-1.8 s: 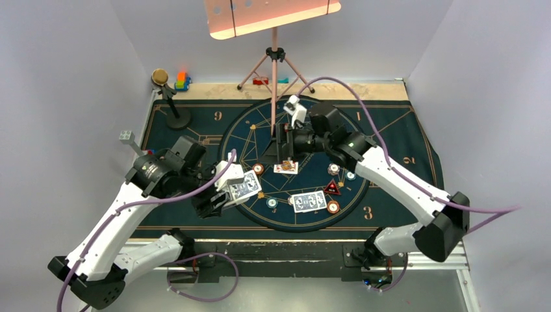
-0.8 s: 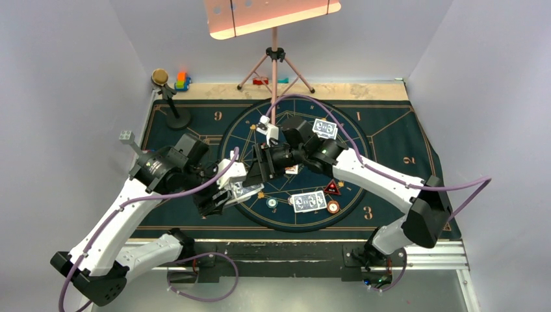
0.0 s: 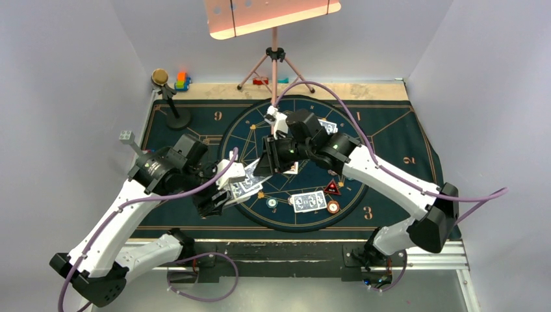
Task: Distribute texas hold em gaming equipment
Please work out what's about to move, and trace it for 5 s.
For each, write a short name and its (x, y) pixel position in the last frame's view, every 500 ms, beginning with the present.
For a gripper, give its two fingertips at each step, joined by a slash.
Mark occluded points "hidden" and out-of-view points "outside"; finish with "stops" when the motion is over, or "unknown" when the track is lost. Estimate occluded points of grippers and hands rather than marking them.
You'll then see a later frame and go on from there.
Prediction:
blue-backed court card: (251, 175) (256, 168) (266, 156) hidden hidden hidden hidden (294, 167) stops
robot's right gripper: (255, 172)/(260, 171) (260, 165)/(260, 164) (268, 153)/(268, 153) (302, 147)/(302, 147) (312, 155)/(312, 155) (303, 156)/(303, 156) (293, 162)/(293, 162) (281, 167)/(293, 161) (269, 159)/(287, 152) (271, 147)/(290, 145) (245, 176)/(260, 171)

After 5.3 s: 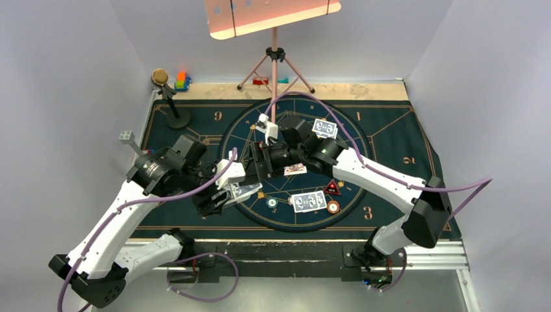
blue-backed red number card: (246, 184) (250, 177) (258, 168) (277, 163) (304, 162) (311, 165) (304, 171) stops
robot's right gripper: (240, 183)/(255, 179) (246, 177)/(255, 174) (257, 167)/(259, 166) (280, 150)/(280, 150) (310, 159)/(310, 159) (310, 162)/(310, 162) (302, 166)/(302, 166) (291, 171)/(301, 166) (278, 159)/(292, 154) (281, 147)/(303, 145) (256, 171)/(271, 166)

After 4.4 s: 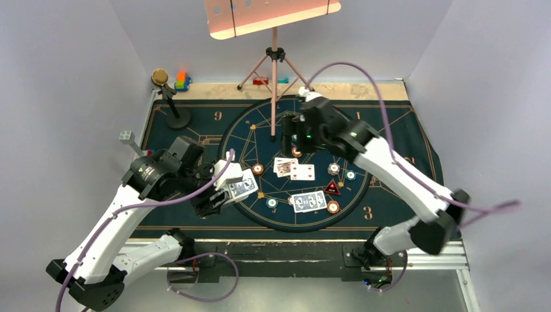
blue-backed playing card: (241, 184) (242, 183) (243, 182) (246, 180) (251, 175) (260, 170) (273, 163) (279, 173) (278, 178) stops
robot's right gripper: (279, 147)/(303, 145) (260, 167)/(276, 163) (243, 179)/(258, 174) (244, 179)/(253, 177) (253, 171)/(259, 170) (265, 163)/(266, 163) (276, 158)/(276, 158) (281, 173)/(281, 173) (280, 175)/(280, 175) (283, 171)/(299, 173) (267, 161)/(283, 160)

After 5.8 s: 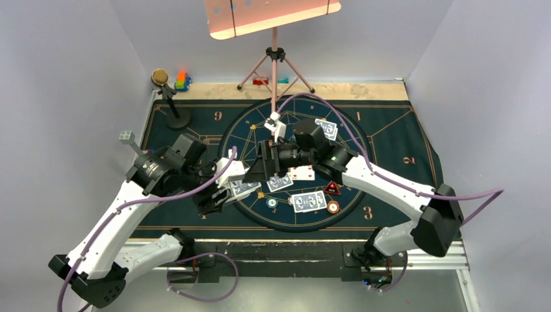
blue-backed playing card: (244, 183) (244, 183) (249, 176) (256, 168) (271, 159) (278, 166) (279, 179) (280, 183) stops
robot's right gripper: (243, 180)/(255, 176) (244, 181)/(255, 178) (253, 172)/(259, 171) (260, 165)/(260, 165) (276, 152)/(276, 152) (283, 165)/(283, 165) (283, 172)/(285, 173) (274, 157)/(289, 157) (259, 179)/(273, 176) (252, 185)/(267, 180) (264, 172)/(282, 170)

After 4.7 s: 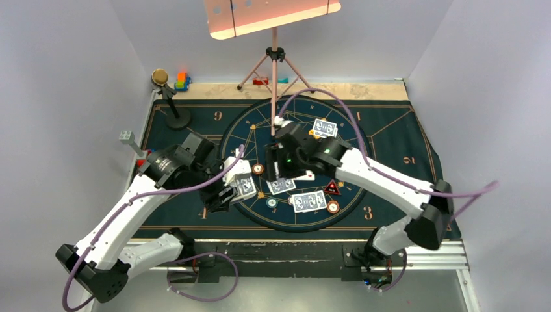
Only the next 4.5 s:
deck of blue-backed cards: (238, 190) (238, 189) (239, 187) (241, 188) (247, 201) (249, 214) stops
robot's left gripper: (225, 190)/(229, 208) (225, 188)/(229, 207) (226, 186)/(230, 205) (225, 182)/(232, 208) (212, 174)/(222, 202) (199, 163)/(217, 185) (184, 150)/(207, 163) (187, 152)/(211, 158) (187, 139)/(211, 144) (194, 144)/(216, 151)
robot's right gripper: (265, 177)/(283, 174) (250, 176)/(263, 174) (236, 186)/(244, 185) (240, 186)/(241, 186) (250, 200)/(252, 200) (246, 211)/(260, 210) (295, 160)/(314, 161) (359, 144)/(383, 151) (368, 132)/(392, 141) (365, 134)/(390, 141)

